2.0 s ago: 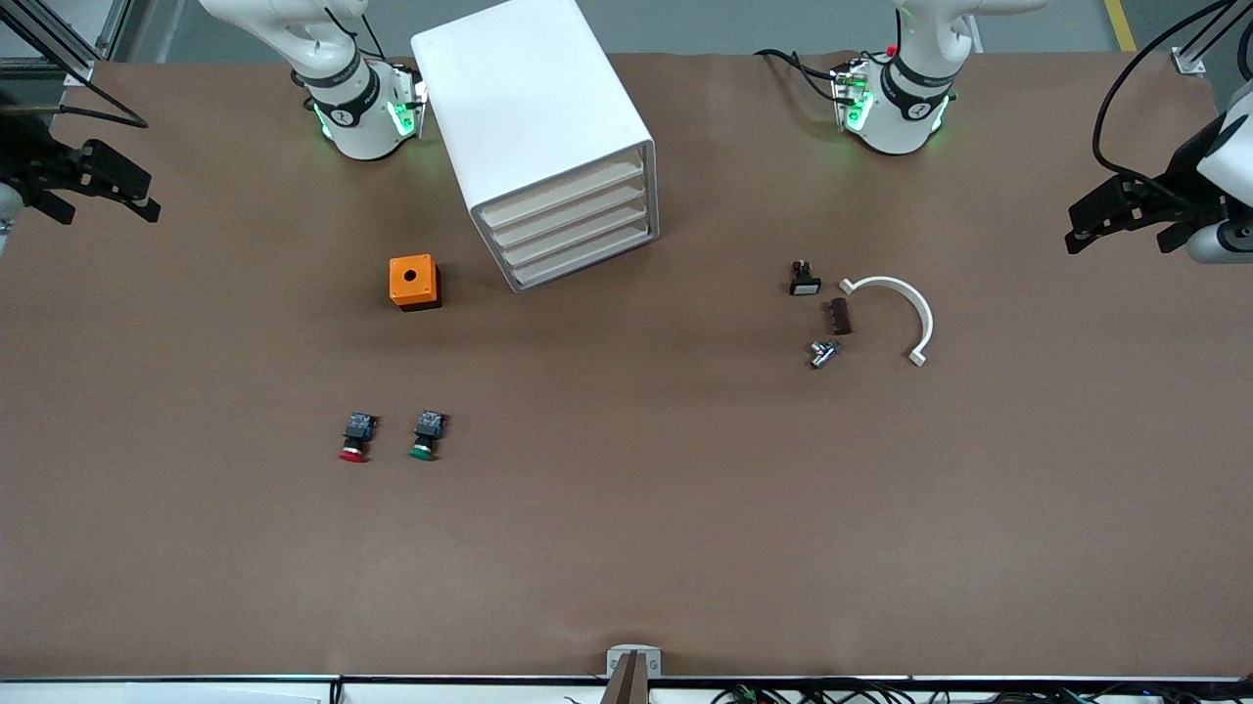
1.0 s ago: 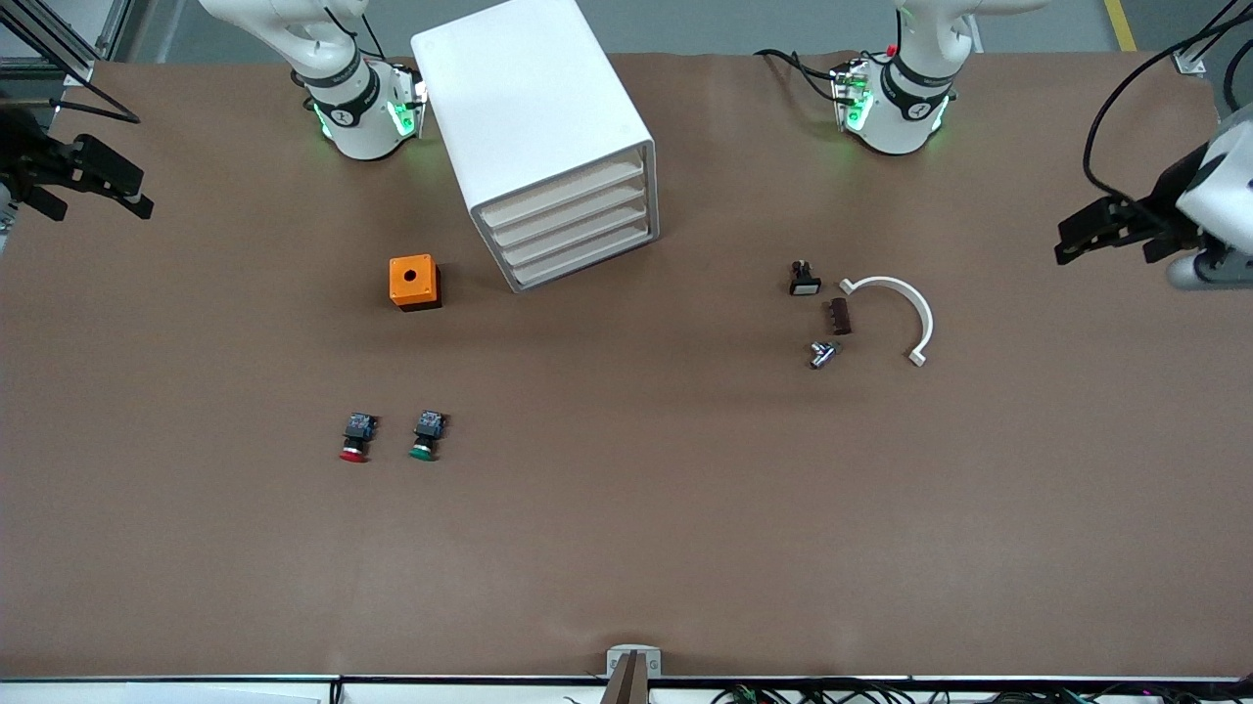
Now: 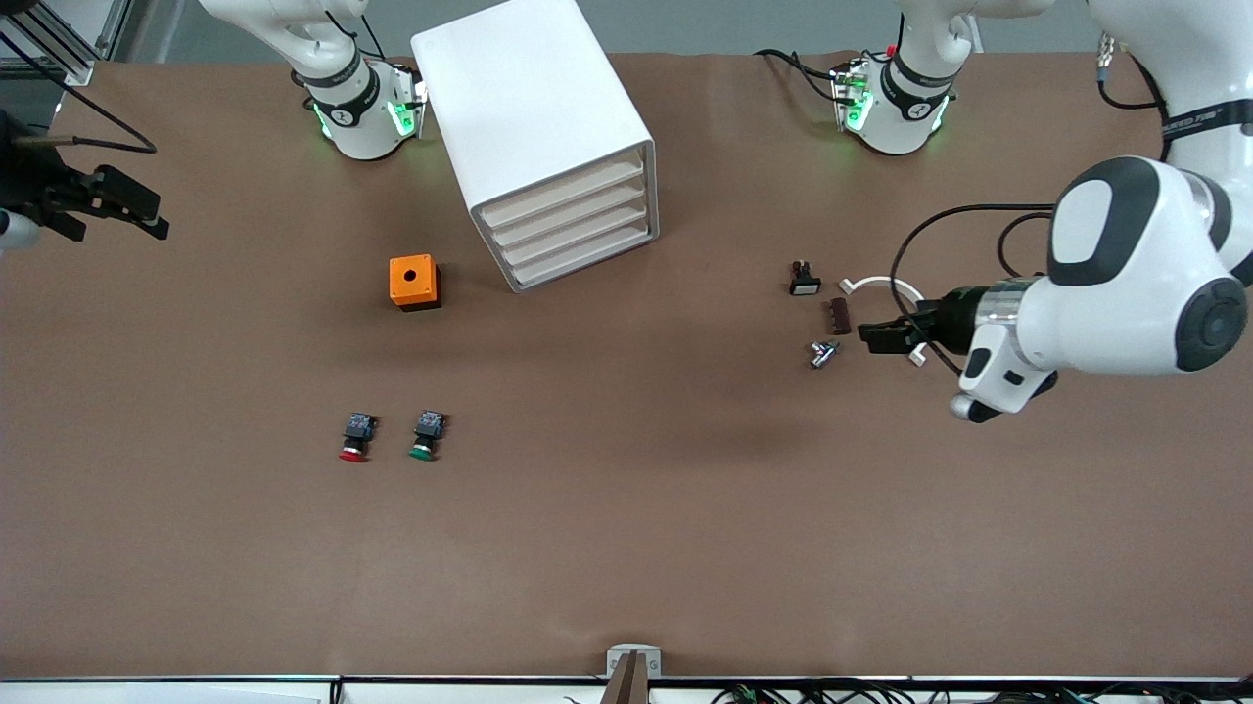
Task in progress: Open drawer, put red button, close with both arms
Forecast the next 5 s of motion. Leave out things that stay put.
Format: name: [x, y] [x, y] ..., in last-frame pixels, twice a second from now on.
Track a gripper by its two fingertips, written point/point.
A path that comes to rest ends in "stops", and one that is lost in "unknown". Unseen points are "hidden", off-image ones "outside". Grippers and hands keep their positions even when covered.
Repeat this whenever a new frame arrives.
white drawer: [550, 174] [550, 174] [550, 174] [550, 174] [550, 174] [550, 174] [550, 174] [550, 174] [550, 174] [552, 178] [562, 196]
robot's left gripper: [860, 332]/[913, 309] [734, 328]/[782, 291] [685, 333]/[709, 278] [650, 312]/[656, 259] [632, 278]/[631, 239] [612, 237]/[613, 213] [610, 225]/[610, 207] [599, 205]/[599, 190] [592, 191]/[592, 183] [592, 191]/[592, 187] [607, 218]/[606, 215]
robot's right gripper: [88, 235]/[165, 233] [120, 275]/[191, 274] [106, 288]/[176, 290] [104, 288]/[175, 289] [107, 287]/[178, 288] [110, 283]/[180, 286] [113, 281]/[183, 286] [136, 293]/[204, 303] [186, 351]/[251, 361] [227, 393]/[287, 402] [276, 402]/[330, 412]

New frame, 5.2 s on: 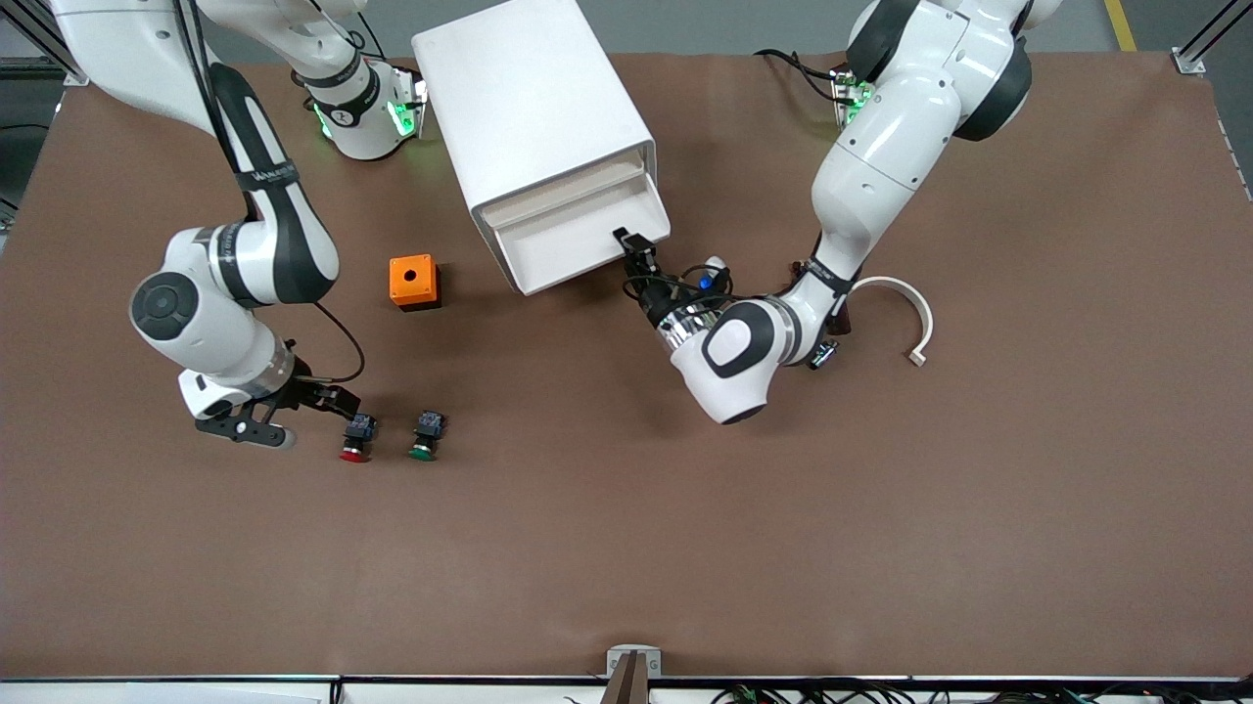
red push button: [358, 436] [358, 436] [358, 436] [358, 436] [358, 436] [358, 436] [358, 436] [345, 431] [355, 402] [396, 362] [446, 322]
white drawer: [566, 203] [585, 242] stops
robot's left gripper: [616, 233]/[616, 230] [643, 270]/[643, 266] [646, 273]/[646, 269] [644, 302]/[656, 270] [642, 336]/[672, 287] [654, 380]/[691, 334] [693, 417]/[737, 378] [697, 421]/[745, 384] [687, 412]/[736, 377] stops
robot's right gripper: [298, 405]/[350, 415] [326, 413]/[375, 423] [341, 413]/[389, 423] [344, 419]/[391, 428] [340, 420]/[387, 430] [348, 424]/[382, 430] [357, 426]/[378, 430] [343, 417]/[366, 422] [355, 387]/[379, 395] [399, 338]/[422, 350] [454, 300]/[476, 314]

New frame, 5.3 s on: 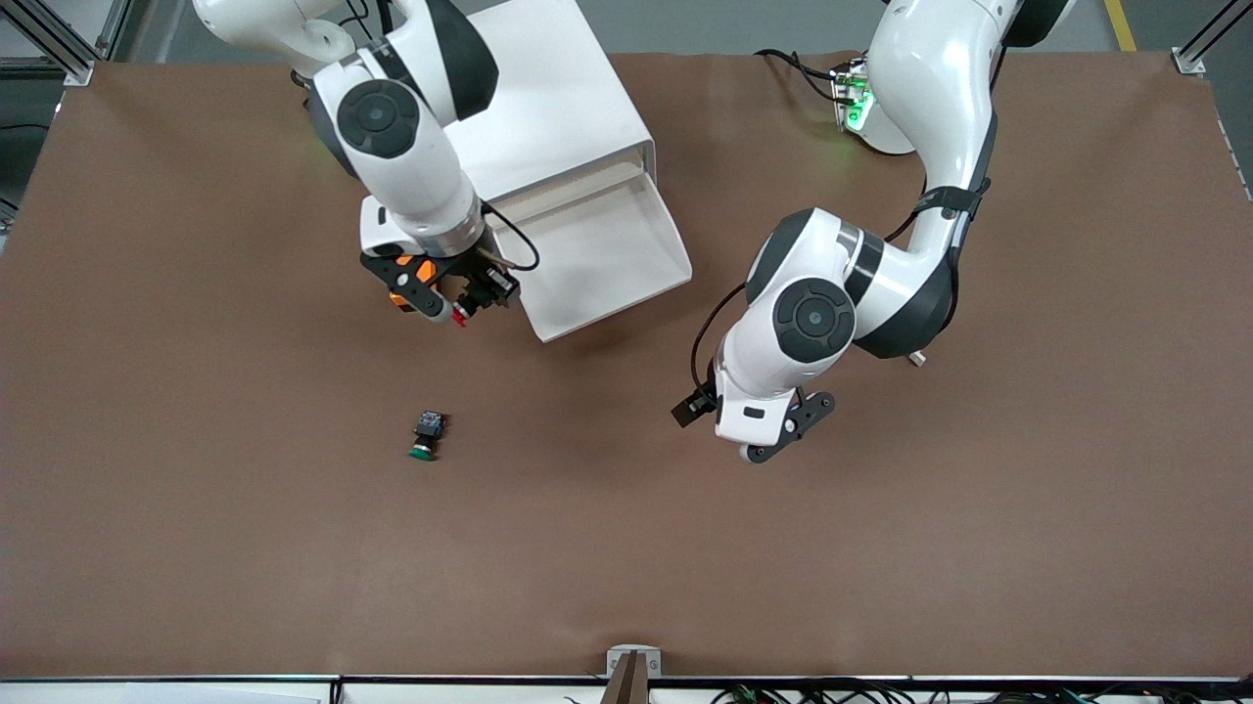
red push button: [472, 301] [525, 265] [562, 247] [591, 246] [606, 249] [615, 252] stops
robot's left gripper: [688, 412]/[736, 377] [688, 411]/[737, 377] [689, 411]/[737, 377] [689, 411]/[737, 376] [689, 411]/[737, 376] [689, 411]/[737, 376] [689, 411]/[737, 376] [680, 405]/[729, 371] [663, 392]/[713, 361] [656, 387]/[707, 357] [642, 379]/[691, 350]
robot's right gripper: [482, 283]/[503, 299] [534, 253]/[552, 270] [571, 236]/[587, 253] [600, 235]/[615, 251] [615, 239]/[630, 256] [624, 239]/[638, 256] [619, 230]/[646, 263] [615, 228]/[648, 266] [604, 238]/[638, 275] [543, 260]/[585, 298] [426, 265]/[479, 299]

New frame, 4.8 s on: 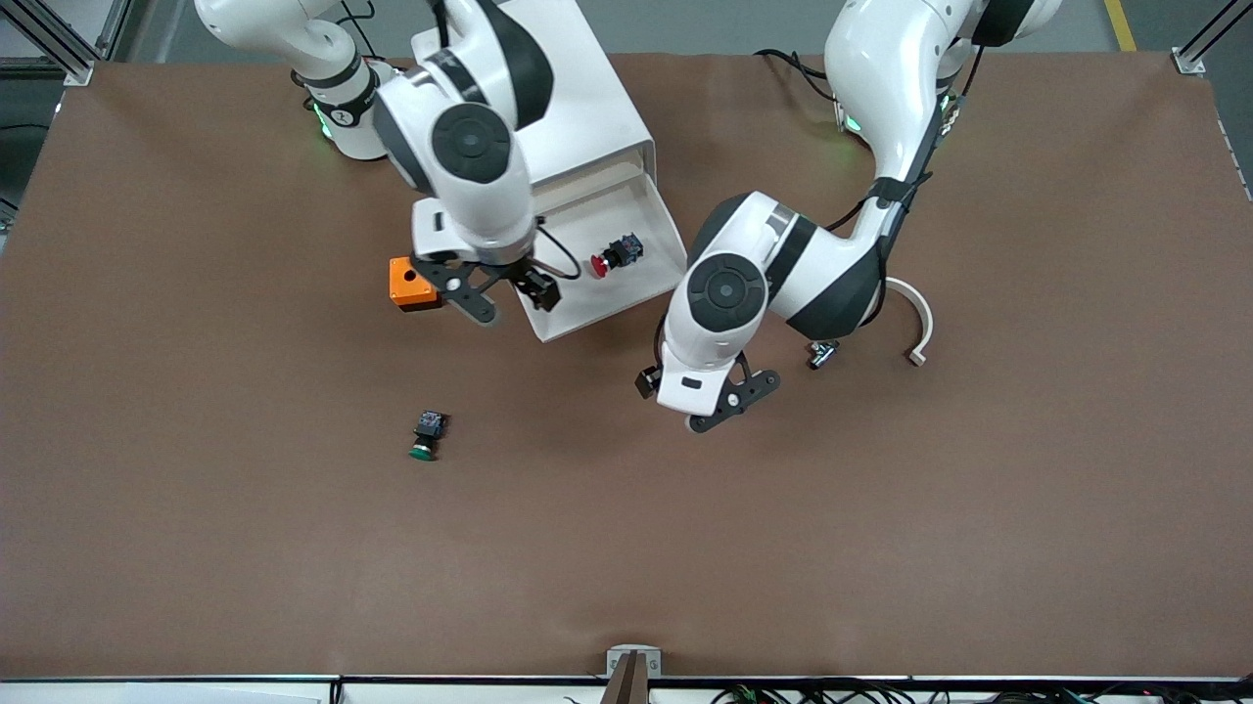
white drawer: [587, 246] [587, 246] [586, 243] [576, 226] [562, 197] [553, 180] stops
robot's left gripper: [657, 386]/[707, 356] [618, 369]/[666, 341] [589, 352]/[637, 326] [564, 324]/[612, 300] [544, 295]/[590, 270] [524, 267]/[568, 240] [522, 259]/[565, 230] [530, 278]/[573, 248] [562, 320]/[606, 285] [694, 292]/[751, 257] [889, 239]/[961, 220]
robot's right gripper: [491, 265]/[539, 302] [368, 261]/[426, 292] [262, 255]/[328, 277] [163, 240]/[236, 252] [90, 247]/[168, 246] [98, 290]/[172, 287] [97, 293]/[172, 290] [89, 294]/[165, 289] [87, 294]/[162, 288] [83, 294]/[158, 289] [36, 290]/[116, 288]

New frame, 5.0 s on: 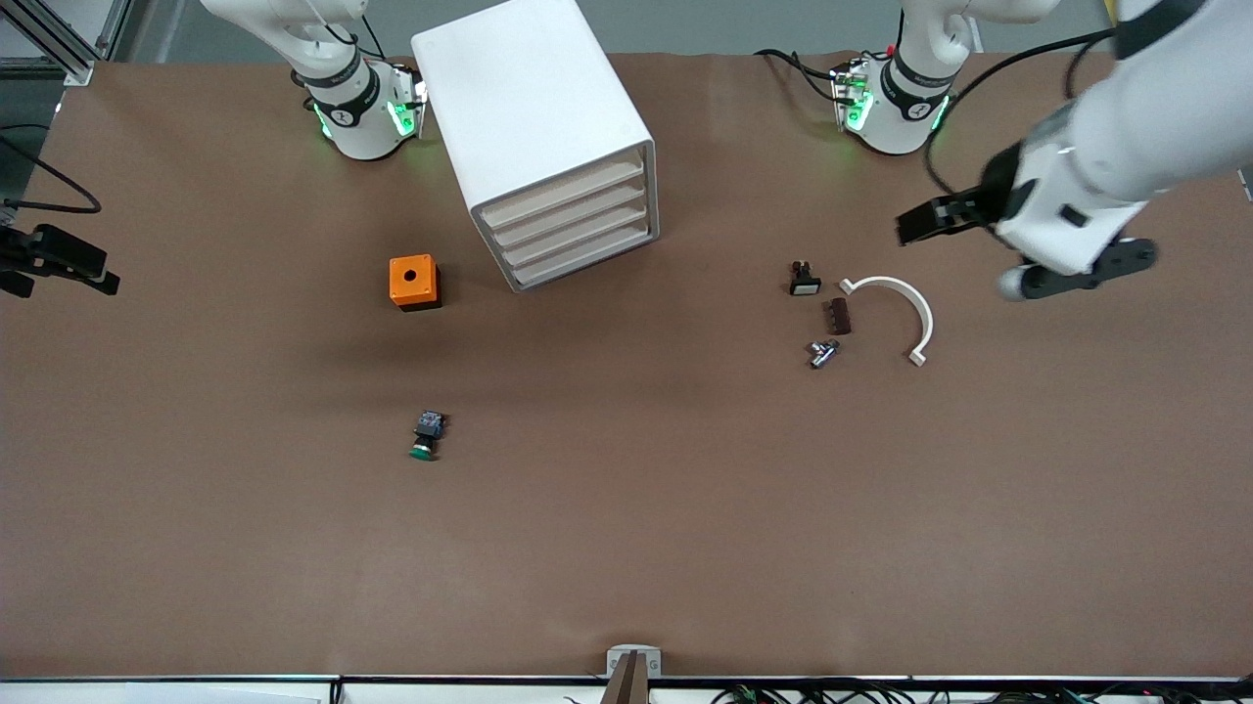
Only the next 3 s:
robot's left gripper: [908, 237]/[980, 219] [1061, 240]/[1137, 231] [1048, 265]/[1119, 259] [1049, 290]/[1121, 286] [1065, 287]/[1141, 283] [1057, 283]/[1138, 281] [1067, 278]/[1148, 275]
robot's right gripper: [33, 289]/[113, 287] [33, 275]/[112, 272] [35, 271]/[114, 268] [48, 254]/[128, 249] [49, 253]/[130, 247] [59, 233]/[138, 227] [57, 234]/[137, 227]

